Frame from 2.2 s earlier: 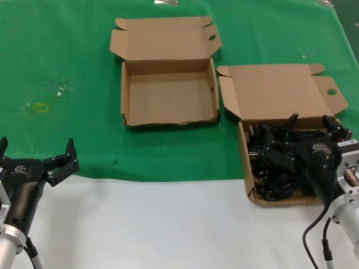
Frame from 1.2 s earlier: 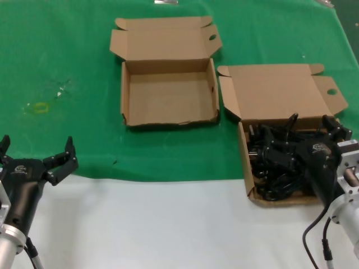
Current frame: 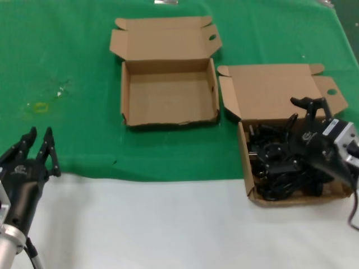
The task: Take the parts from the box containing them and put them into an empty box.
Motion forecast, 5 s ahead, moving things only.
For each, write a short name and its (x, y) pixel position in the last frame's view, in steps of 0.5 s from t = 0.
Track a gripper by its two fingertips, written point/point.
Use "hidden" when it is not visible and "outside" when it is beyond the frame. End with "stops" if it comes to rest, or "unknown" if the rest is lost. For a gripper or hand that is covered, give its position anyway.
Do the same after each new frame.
bundled black power cord: (291, 146) (291, 146) (291, 146) (291, 146) (291, 146) (291, 146) (290, 143) (287, 135) (266, 107) (218, 88) (193, 82)
robot's left gripper: (29, 134)/(47, 133) (35, 133)/(42, 133) stops
robot's right gripper: (255, 146)/(292, 102) (285, 162)/(291, 103) (308, 161)/(294, 106) (310, 172)/(293, 120) (313, 169)/(299, 126) (304, 163)/(295, 133) (297, 160)/(292, 146) (296, 144)/(293, 136) (267, 114)/(266, 104) (219, 95)/(219, 86) (192, 89)/(192, 81)

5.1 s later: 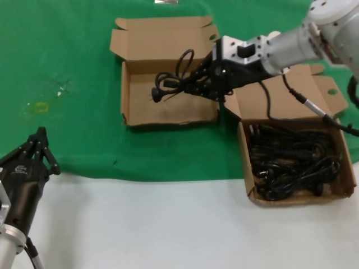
bundled black power cord: (188, 81) (178, 80) (173, 82) (174, 89) (174, 97) stops
robot's left gripper: (37, 133)/(41, 133) (37, 133)/(41, 133) (37, 133)/(41, 133) (37, 133)/(41, 133) (36, 133)/(41, 133) (32, 133)/(45, 133) (19, 136)/(56, 135) (9, 140)/(64, 138) (3, 142)/(67, 141) stops
robot's right gripper: (189, 90)/(188, 81) (174, 90)/(174, 81) (170, 86)/(170, 77) (169, 84)/(170, 73) (167, 88)/(168, 61) (149, 120)/(157, 80) (137, 142)/(160, 98) (151, 143)/(187, 107) (193, 137)/(237, 113) (254, 132)/(306, 119) (266, 131)/(321, 120)

